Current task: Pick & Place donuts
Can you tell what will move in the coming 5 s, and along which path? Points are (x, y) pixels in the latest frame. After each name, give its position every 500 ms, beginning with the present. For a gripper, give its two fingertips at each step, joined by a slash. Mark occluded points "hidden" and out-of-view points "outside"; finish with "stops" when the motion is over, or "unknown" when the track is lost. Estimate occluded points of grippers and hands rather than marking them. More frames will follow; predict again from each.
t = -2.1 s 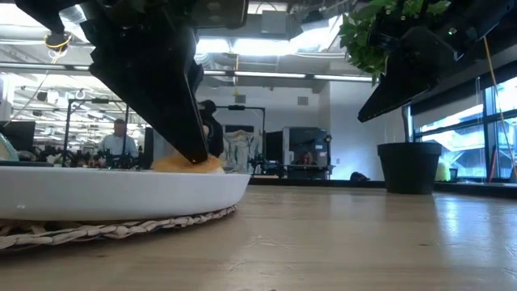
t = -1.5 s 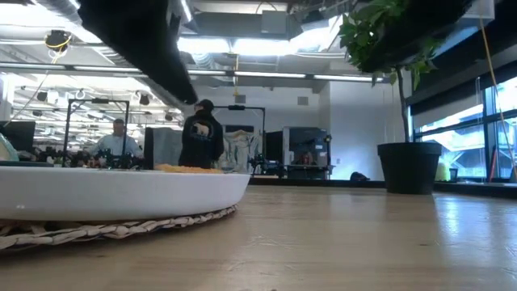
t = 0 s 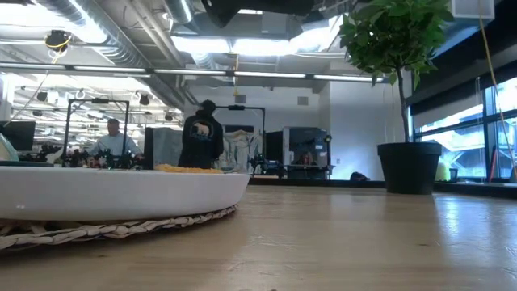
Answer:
chocolate-striped donut: hidden (401, 92) (353, 75) (334, 70) (331, 70) (322, 68) (282, 62) (60, 48) hidden hidden hidden
robot's left gripper: (311, 6)/outside (314, 10)/outside (314, 34)/(338, 9) (311, 59)/(335, 39) (301, 73)/(324, 57) (311, 66)/(321, 58) (278, 56)/(283, 48) (32, 33)/(27, 23) outside outside outside
robot's right gripper: outside (458, 137)/(455, 136) (351, 58)/(350, 58) (337, 48)/(337, 48) (341, 48)/(340, 48) (343, 51)/(342, 50) (366, 43)/(353, 41) (370, 45)/(358, 45) (352, 37)/(345, 40) (345, 28)/(339, 34) (344, 27)/(339, 33)

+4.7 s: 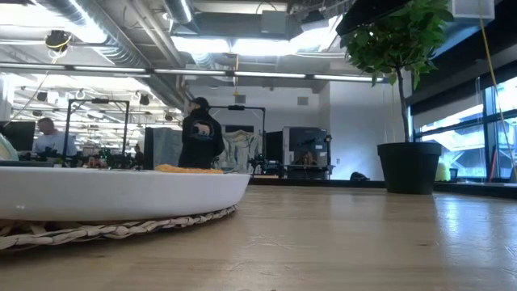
robot's left gripper: outside outside outside outside outside outside outside outside outside (10, 66)/outside (188, 76)/(187, 70)
robot's right gripper: (344, 27)/(339, 33) (344, 28)/(339, 33) (341, 23)/(336, 30) (341, 23)/(336, 30) (341, 23)/(336, 30) (342, 23)/(336, 30) (342, 23)/(336, 30) (342, 24)/(336, 30) (342, 24)/(336, 30) (339, 35)/(332, 35) (361, 54)/(349, 65)

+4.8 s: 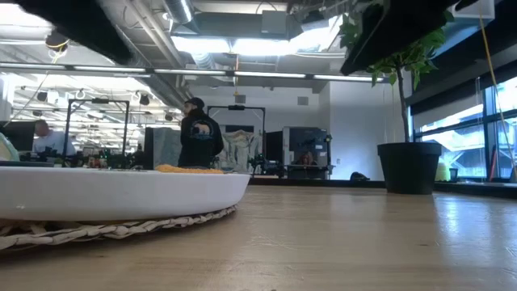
robot's left gripper: (123, 60)/(124, 58) (236, 83)/(236, 78) (205, 76)/(203, 66) (168, 83)/(169, 74) (146, 71)/(145, 59) (134, 68)/(133, 56) (140, 89)/(142, 79) (143, 94)/(145, 85) stops
robot's right gripper: (354, 72)/(342, 76) (405, 62)/(388, 77) (428, 58)/(409, 77) (438, 47)/(418, 66) (446, 48)/(425, 68) (446, 49)/(425, 68) (445, 51)/(425, 69) (445, 50)/(425, 69) (439, 31)/(421, 52) (431, 38)/(414, 56) (408, 64)/(404, 75)

